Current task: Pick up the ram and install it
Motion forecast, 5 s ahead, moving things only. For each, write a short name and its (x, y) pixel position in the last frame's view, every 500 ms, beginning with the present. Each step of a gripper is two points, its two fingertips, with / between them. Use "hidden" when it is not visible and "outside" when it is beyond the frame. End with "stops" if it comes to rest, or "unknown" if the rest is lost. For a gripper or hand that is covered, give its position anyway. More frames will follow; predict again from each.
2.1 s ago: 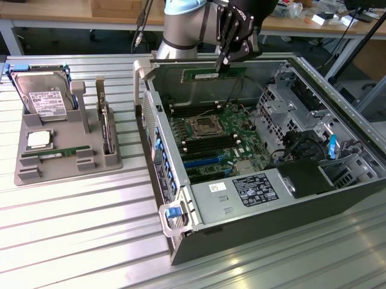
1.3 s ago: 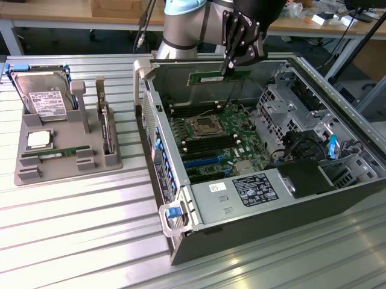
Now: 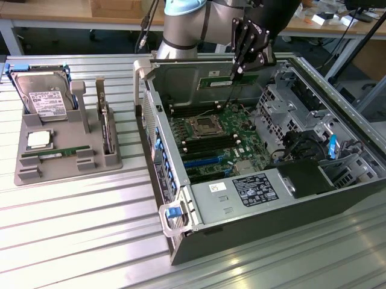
green RAM stick: (227, 82) (230, 84) (233, 85) (233, 86) (234, 87) (234, 88) (235, 89) (234, 90) (233, 91) (232, 93) (232, 94)
gripper: (235, 78)/(235, 79) (238, 79)/(238, 80) (239, 81)/(240, 82) (239, 83)/(240, 84) (240, 84)/(240, 85) (240, 85)/(241, 85) (240, 85)/(241, 85) (240, 85)/(241, 86) (240, 86)/(240, 87) (239, 89)/(239, 89) (238, 90)/(239, 91)

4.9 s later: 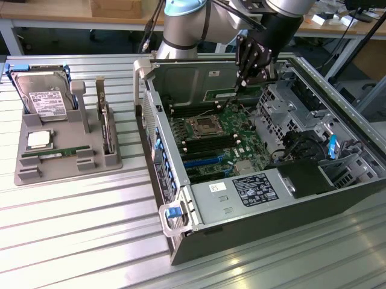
green RAM stick: (232, 94) (231, 97) (231, 99) (230, 101) (229, 103) (228, 104) (228, 106) (227, 109) (226, 111) (225, 113) (225, 115)
gripper: (238, 90)/(239, 91) (237, 93)/(238, 93) (237, 95)/(237, 95) (236, 97)/(236, 97) (235, 99)/(235, 100) (234, 100)/(235, 101) (233, 103)/(234, 104) (232, 105)/(233, 106) (231, 108)/(232, 108) (231, 109)/(231, 110) (230, 112)/(230, 112)

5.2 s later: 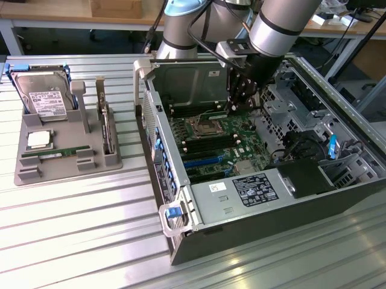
green RAM stick: (224, 116) (224, 117) (224, 119) (223, 122) (222, 126) (222, 129) (221, 132) (219, 135) (217, 137) (215, 140) (213, 142)
gripper: (230, 112)/(230, 113) (229, 114)/(230, 114) (228, 115)/(229, 116) (227, 118)/(228, 119) (227, 120)/(227, 121) (227, 125)/(228, 126) (226, 129)/(226, 130) (225, 132)/(226, 132) (223, 135)/(223, 136) (220, 137)/(221, 138) (219, 138)/(219, 139)

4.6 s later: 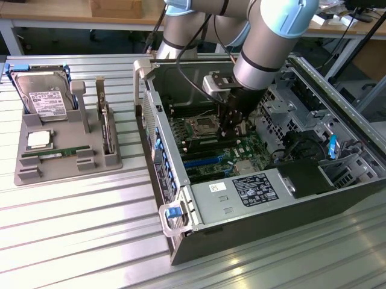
gripper: (220, 138)/(221, 138) (219, 139)/(219, 139) (219, 140)/(219, 140) (219, 140)/(219, 141) (219, 140)/(219, 141) (218, 139)/(219, 142) (219, 137)/(220, 140) (224, 138)/(224, 138) (237, 136)/(237, 136) (249, 135)/(249, 135) (253, 128)/(253, 128)

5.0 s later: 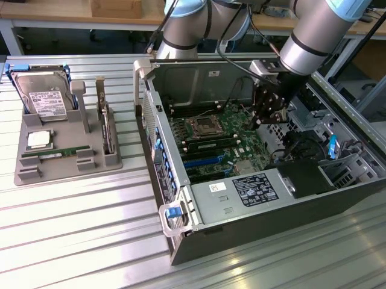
gripper: (253, 128)/(253, 128) (256, 123)/(256, 123) (255, 123)/(255, 123) (248, 127)/(248, 127) (243, 131)/(243, 131) (239, 135)/(239, 135) (238, 137)/(238, 137) (239, 133)/(239, 133) (225, 135)/(225, 135) (207, 138)/(207, 138) (198, 143)/(198, 143)

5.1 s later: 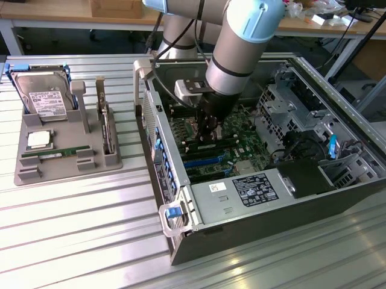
gripper: (198, 142)/(198, 142) (205, 136)/(205, 136) (223, 133)/(223, 133) (237, 130)/(237, 130) (247, 127)/(247, 127) (254, 118)/(254, 118) (254, 118)/(254, 118) (254, 117)/(254, 117) stops

